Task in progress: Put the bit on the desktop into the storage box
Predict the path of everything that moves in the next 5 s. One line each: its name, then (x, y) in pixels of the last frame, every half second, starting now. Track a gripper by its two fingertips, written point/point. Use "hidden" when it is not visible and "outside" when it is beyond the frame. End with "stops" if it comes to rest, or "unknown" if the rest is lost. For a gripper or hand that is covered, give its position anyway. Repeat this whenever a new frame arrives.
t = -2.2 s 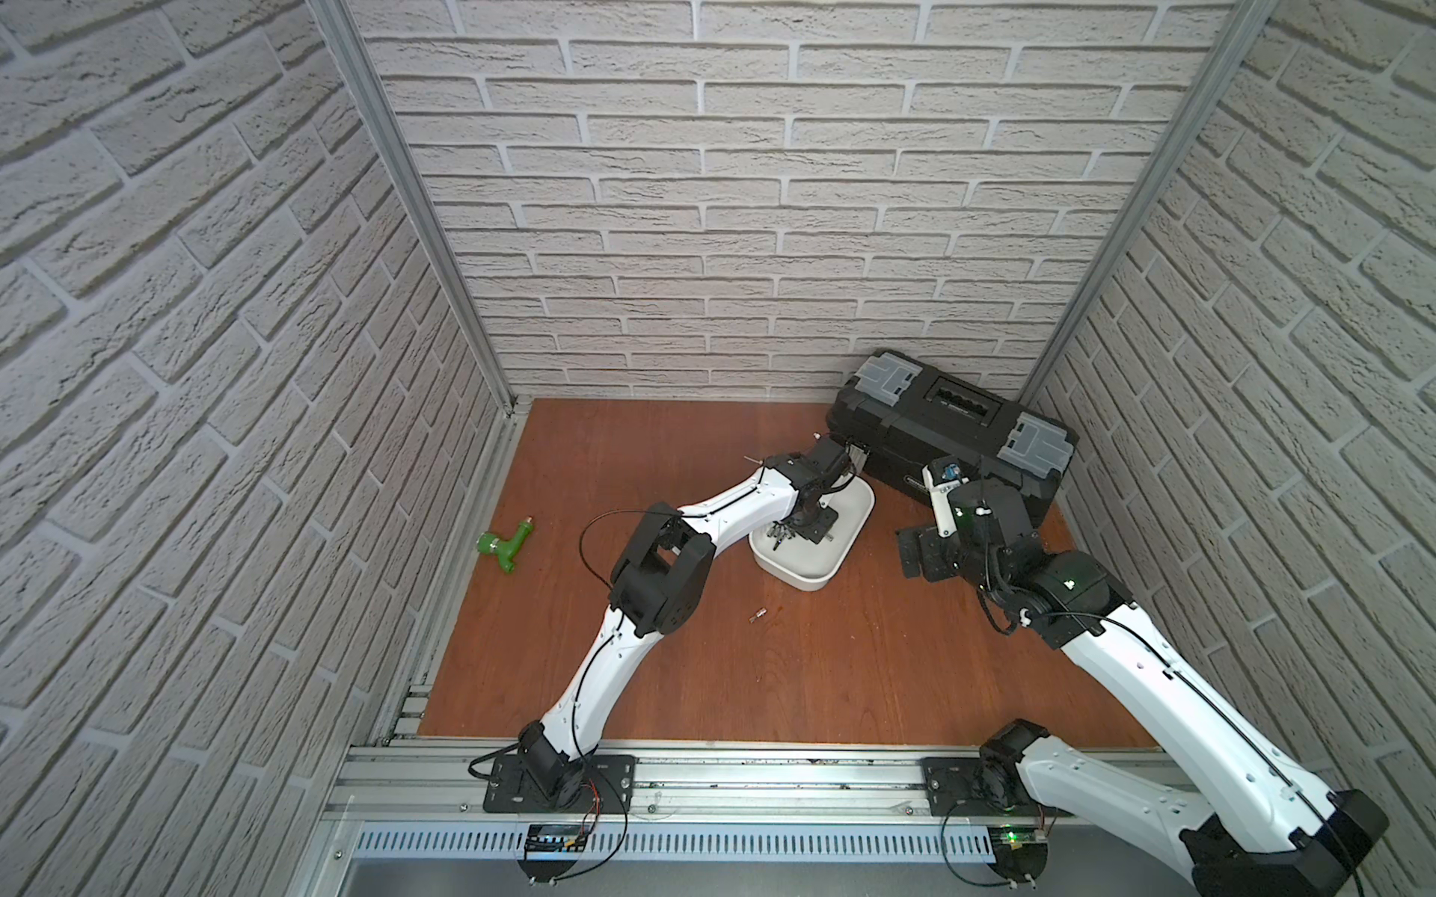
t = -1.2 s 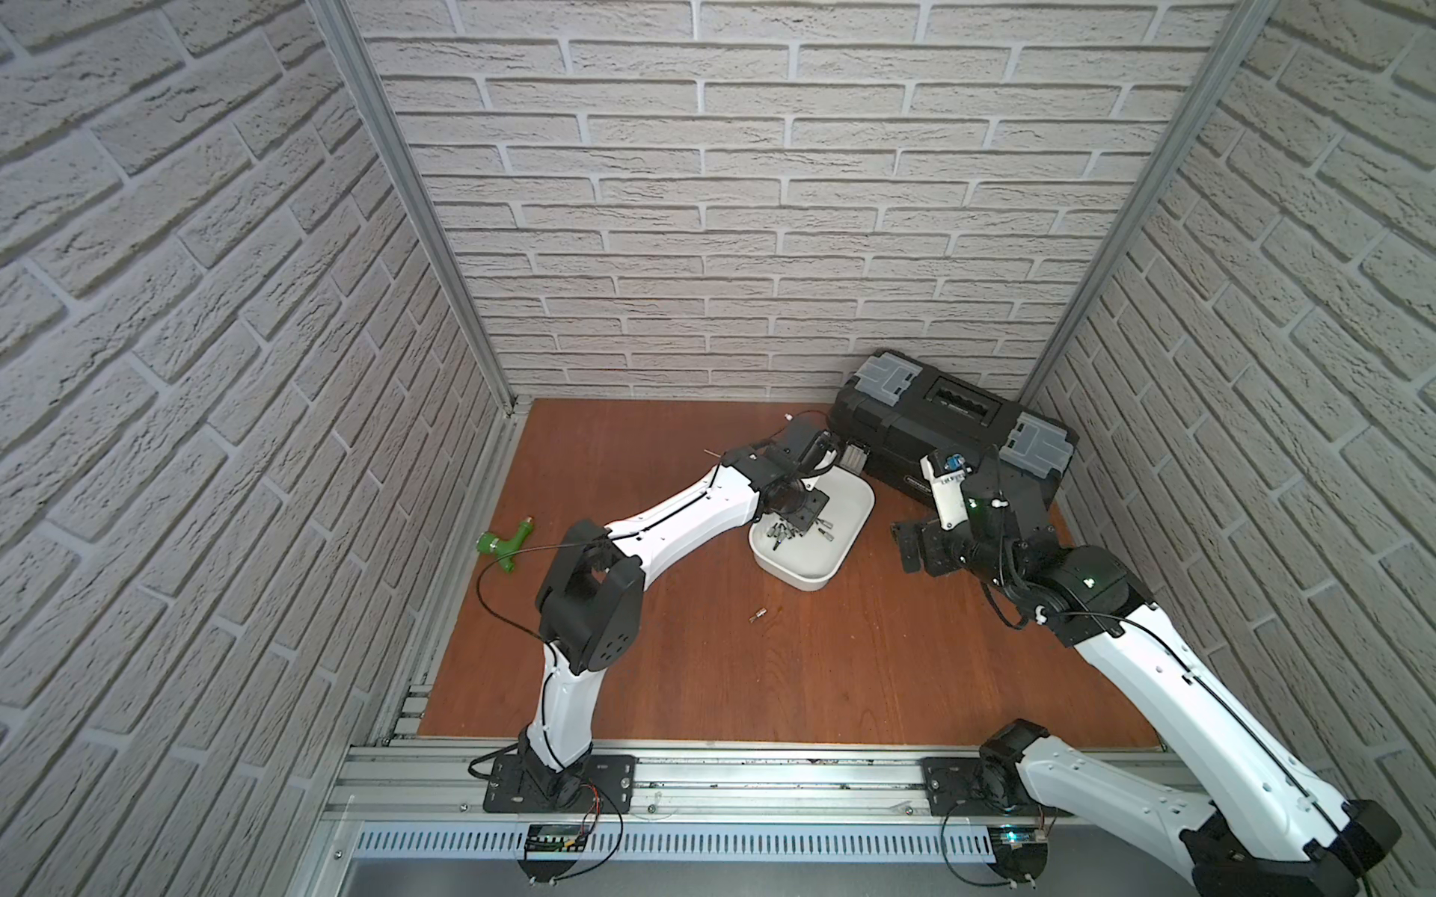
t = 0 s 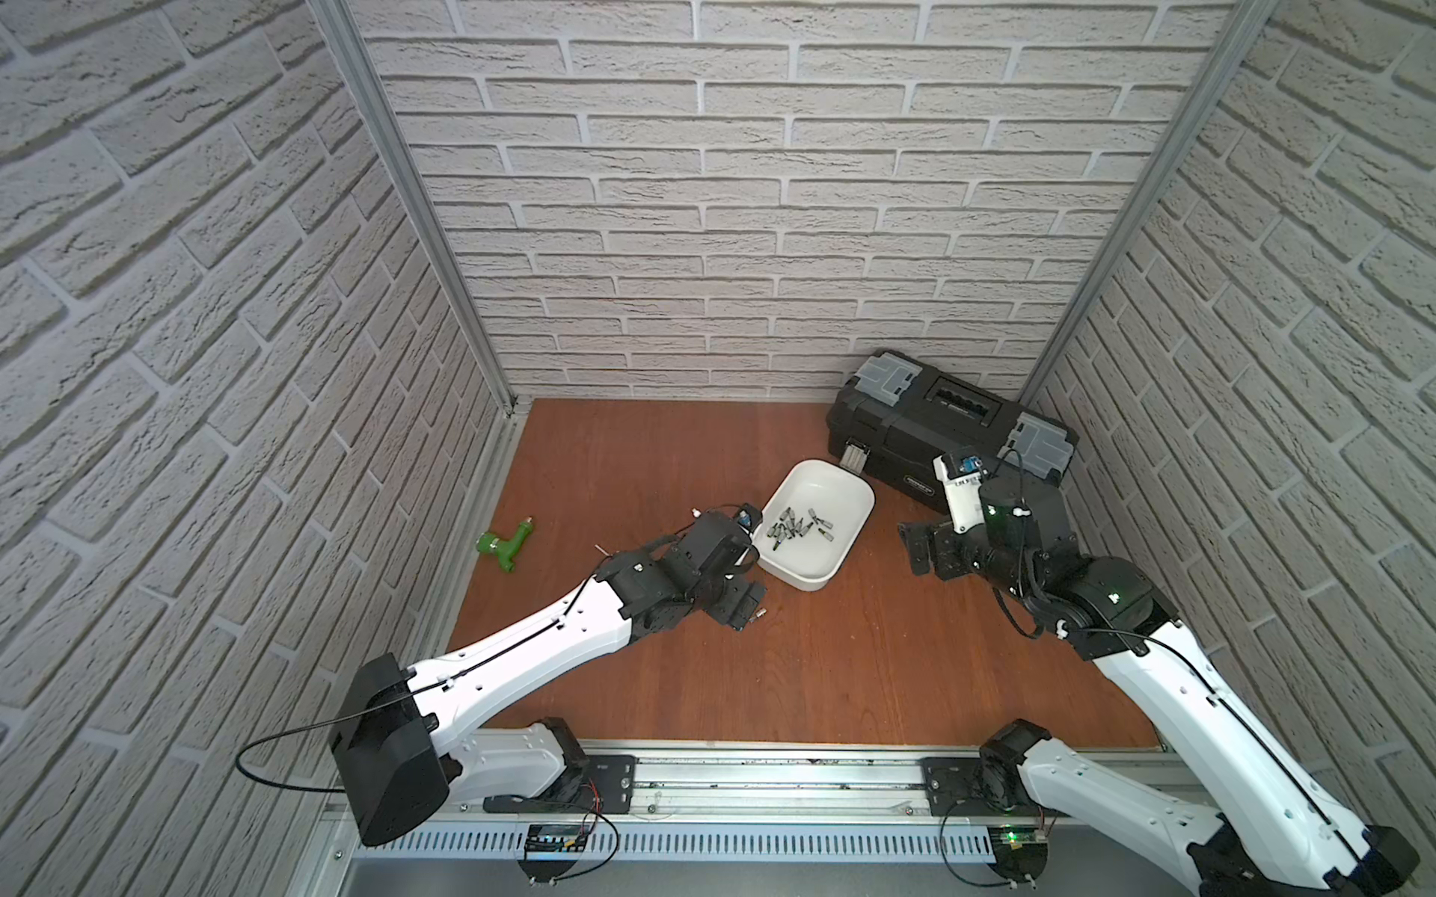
robot's left gripper: (708, 559)/(756, 592) (733, 607)/(763, 631) (741, 616)/(760, 629) (752, 614)/(765, 623) (759, 612)/(763, 616) (753, 610)/(758, 613) (768, 566)/(773, 569) (787, 518)/(791, 521) (809, 513)/(813, 516) (814, 526)/(818, 529) (818, 529)/(822, 532)

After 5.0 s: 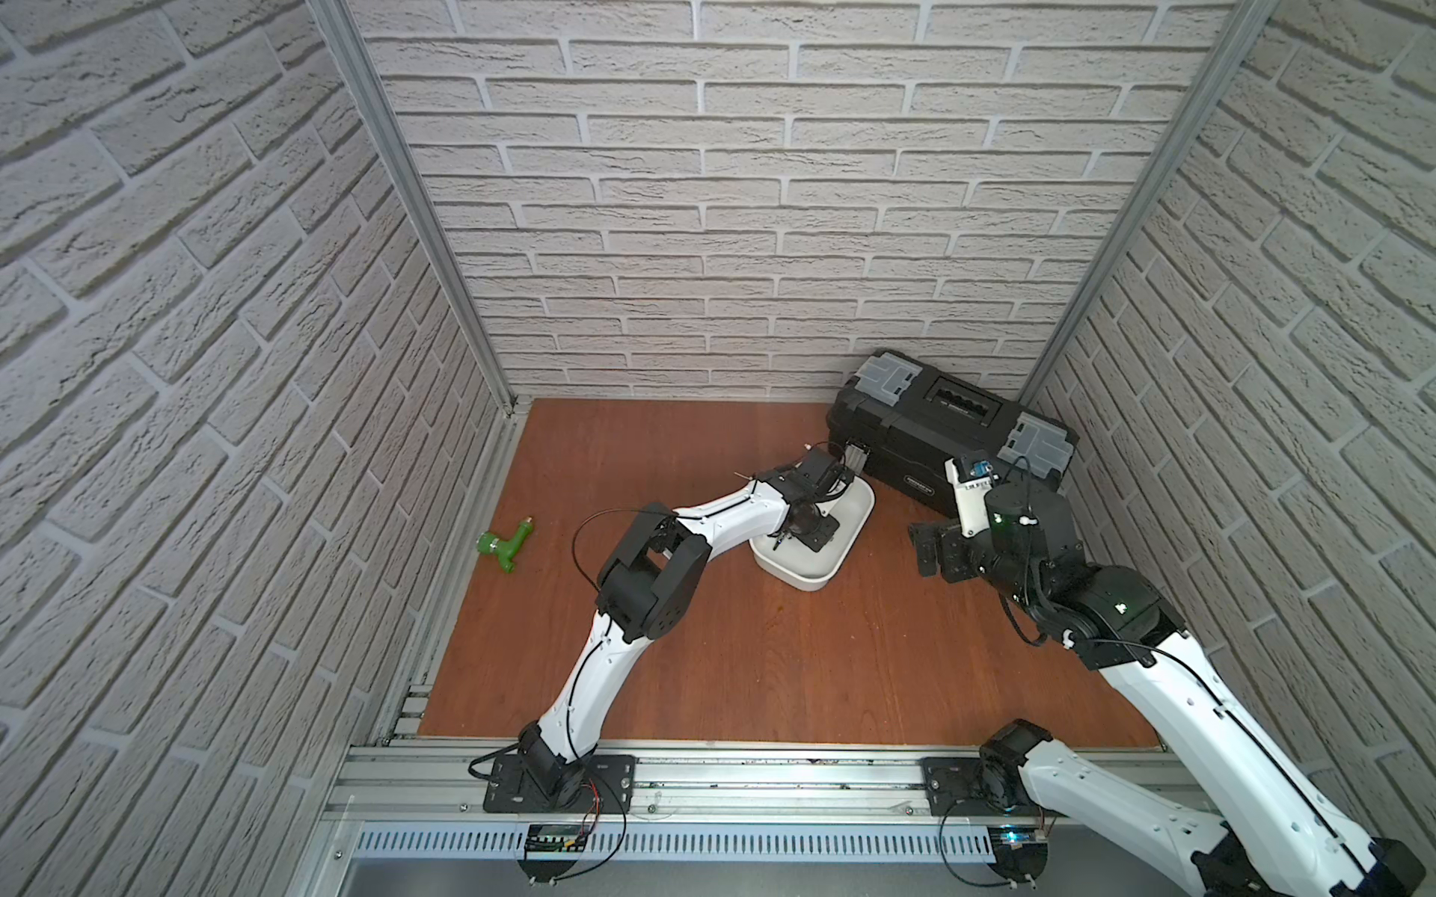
robot's left gripper: (818, 529)/(822, 532) (817, 526)/(824, 532) (814, 512)/(828, 524) (786, 492)/(811, 512) (720, 482)/(759, 505) (606, 505)/(666, 513) (530, 546)/(590, 531) (515, 545)/(575, 528) (512, 540)/(572, 527) (532, 534)/(588, 530) (533, 529)/(588, 526)
robot's right gripper: (909, 527)/(974, 511) (909, 528)/(974, 512) (910, 528)/(974, 512) (914, 531)/(979, 516) (928, 525)/(997, 517) (937, 540)/(1005, 540) (951, 552)/(1015, 564) (938, 540)/(996, 549) (911, 528)/(965, 527) stops

